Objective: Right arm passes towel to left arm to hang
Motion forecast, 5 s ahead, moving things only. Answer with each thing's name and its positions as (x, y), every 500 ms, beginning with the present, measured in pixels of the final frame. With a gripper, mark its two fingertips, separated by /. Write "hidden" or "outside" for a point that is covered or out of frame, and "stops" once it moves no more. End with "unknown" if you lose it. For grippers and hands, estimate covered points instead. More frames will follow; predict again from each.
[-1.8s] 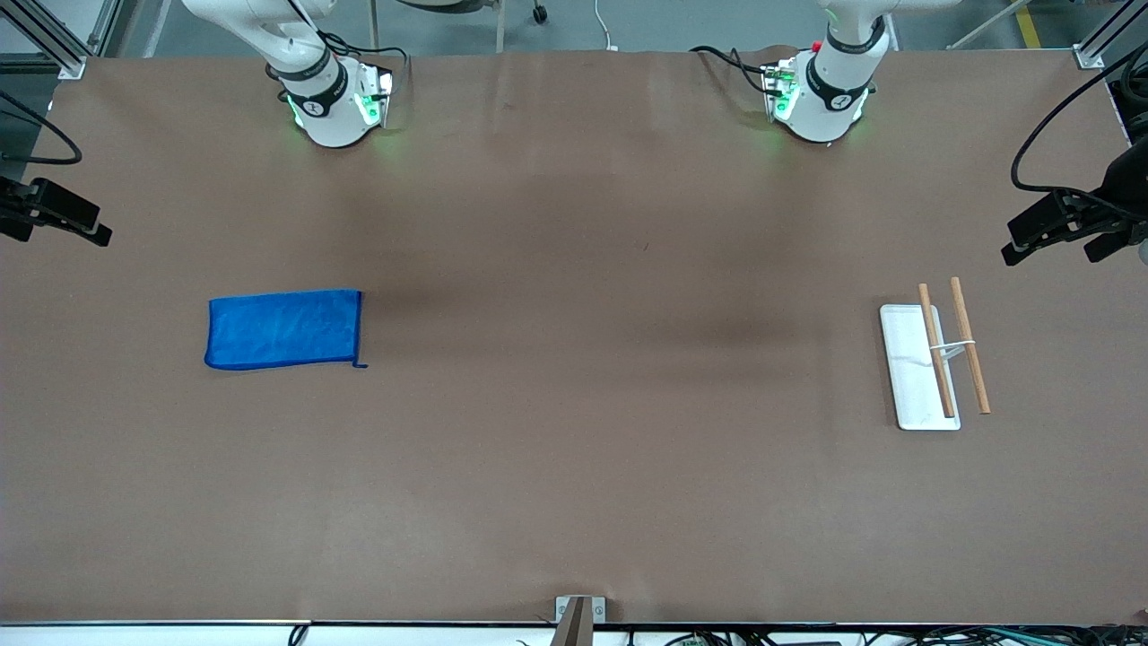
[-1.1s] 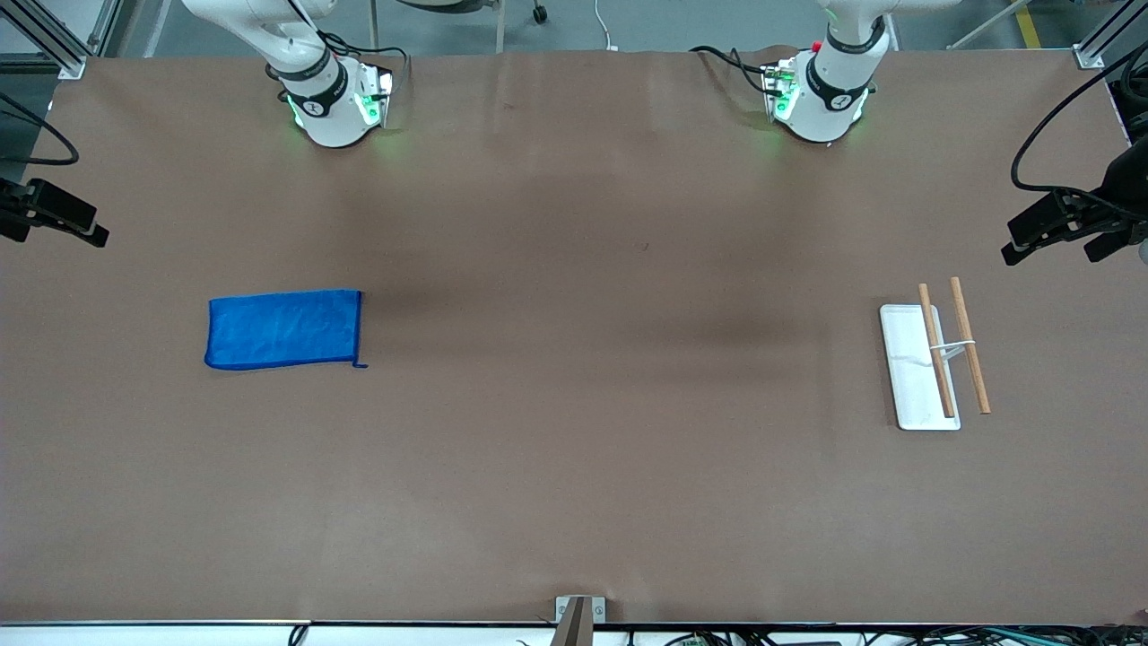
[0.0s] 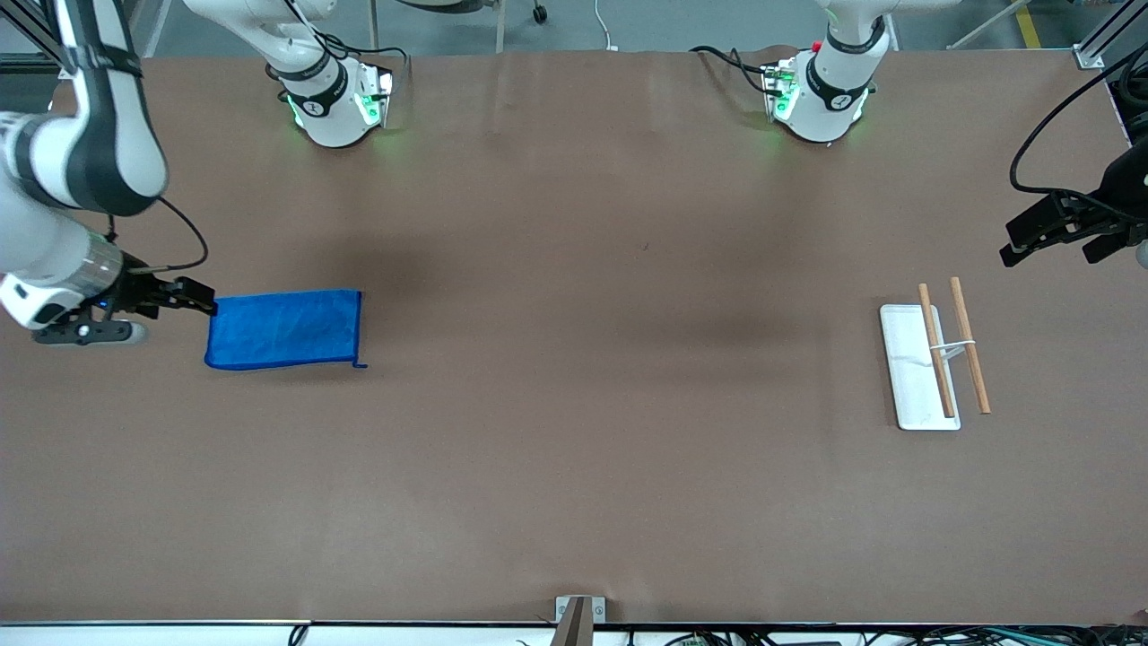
blue towel: (283, 330) (283, 330) (283, 330) (283, 330) (287, 328) (282, 320) (330, 304) (492, 283) (656, 234) (725, 172) (758, 150)
robot's left gripper: (1011, 259)/(1087, 256) (1006, 262)/(1082, 258) (1003, 262)/(1079, 259) (1003, 262)/(1078, 259) (1003, 262)/(1078, 259) (999, 257)/(1074, 254) (994, 256)/(1069, 254) (919, 239)/(982, 247) (854, 221)/(888, 235) (876, 193)/(876, 218) (863, 170)/(842, 202)
robot's right gripper: (157, 313)/(212, 310) (221, 320)/(267, 317) (242, 326)/(286, 323) (255, 327)/(285, 324) (268, 326)/(275, 325) (250, 313)/(253, 313) (298, 293)/(301, 293) (481, 265)/(483, 264) (657, 216)/(659, 214) (735, 146)/(737, 145) (767, 125)/(768, 124)

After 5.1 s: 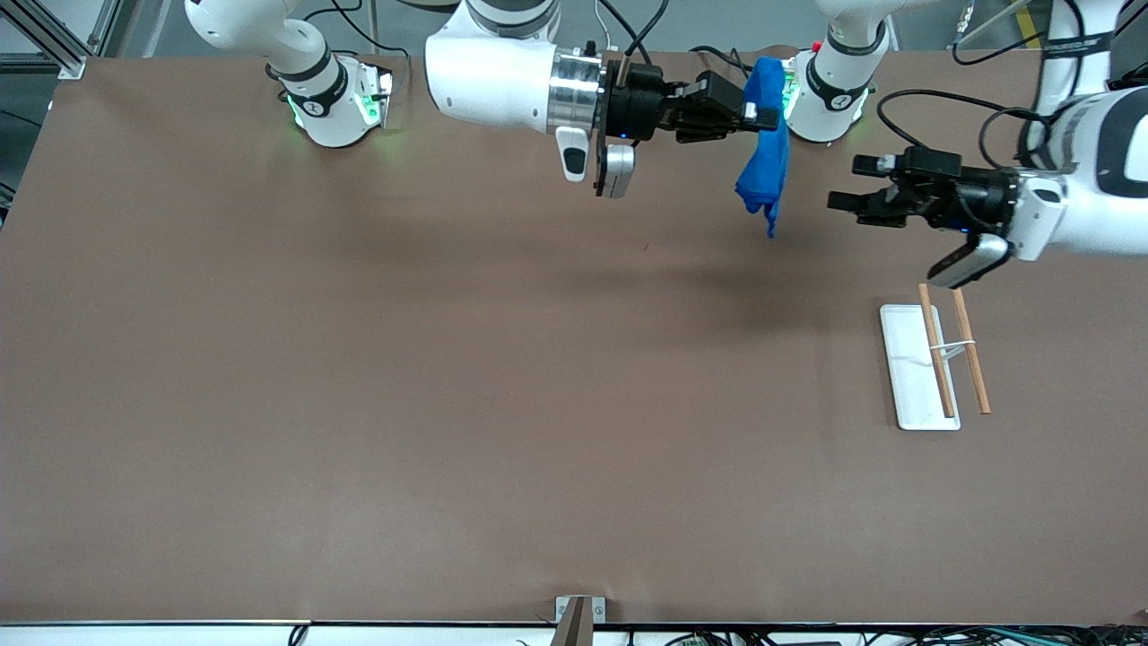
blue towel: (764, 147) (772, 144) (780, 141) (788, 146) (786, 174) (824, 237) (844, 296) (922, 336) (959, 342) (950, 346) (937, 347)
robot's left gripper: (856, 166)/(833, 198) (821, 154)/(786, 186) (795, 142)/(769, 167) (792, 158)/(791, 159) (804, 165)/(804, 166) (834, 204)/(834, 205) (885, 264)/(886, 264) (944, 310)/(946, 311) (1027, 315)/(1029, 316) (1042, 325)/(1043, 326) (1033, 334)/(1060, 340)
robot's right gripper: (776, 122)/(778, 121) (798, 118)/(799, 117) (799, 121)/(800, 119) (799, 120)/(801, 119) (798, 124)/(803, 119) (735, 191)/(763, 167) (610, 286)/(645, 268) (468, 337)/(507, 324) (273, 316)/(318, 308) (125, 260)/(177, 260) (63, 225)/(129, 236)

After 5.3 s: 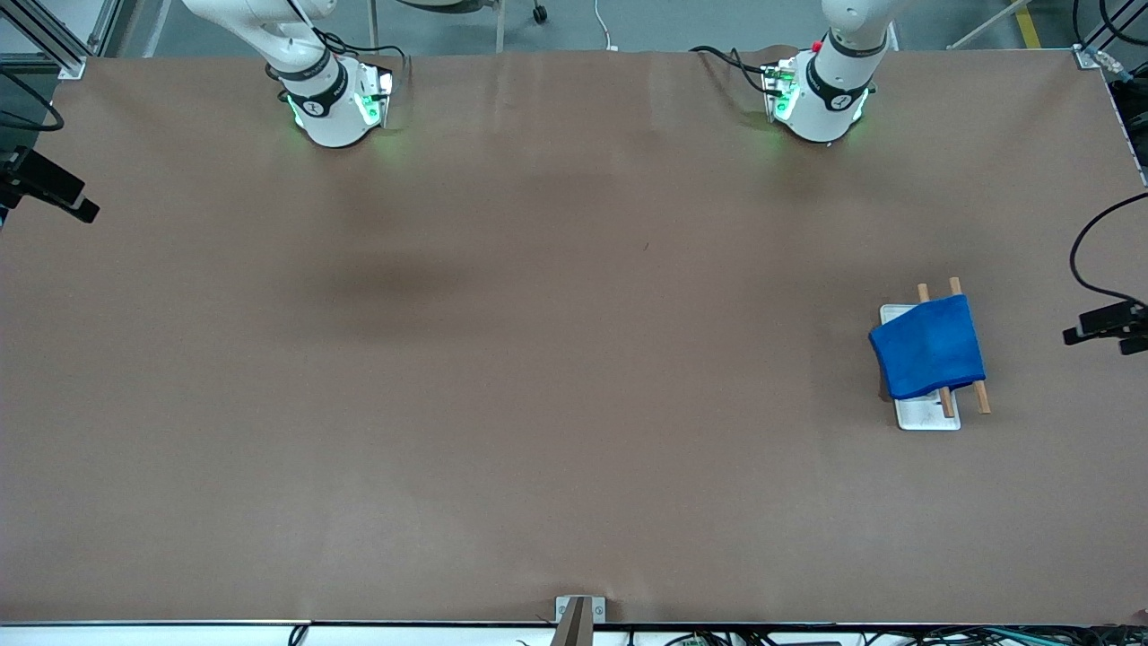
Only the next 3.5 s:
robot's left gripper: (1069, 340)/(1119, 348) (1073, 320)/(1140, 327) (1066, 246)/(1145, 252) (1080, 186)/outside (1045, 178)/(1129, 178) (1029, 199)/(1110, 199) (1022, 193)/(1104, 194) (1017, 194)/(1099, 196)

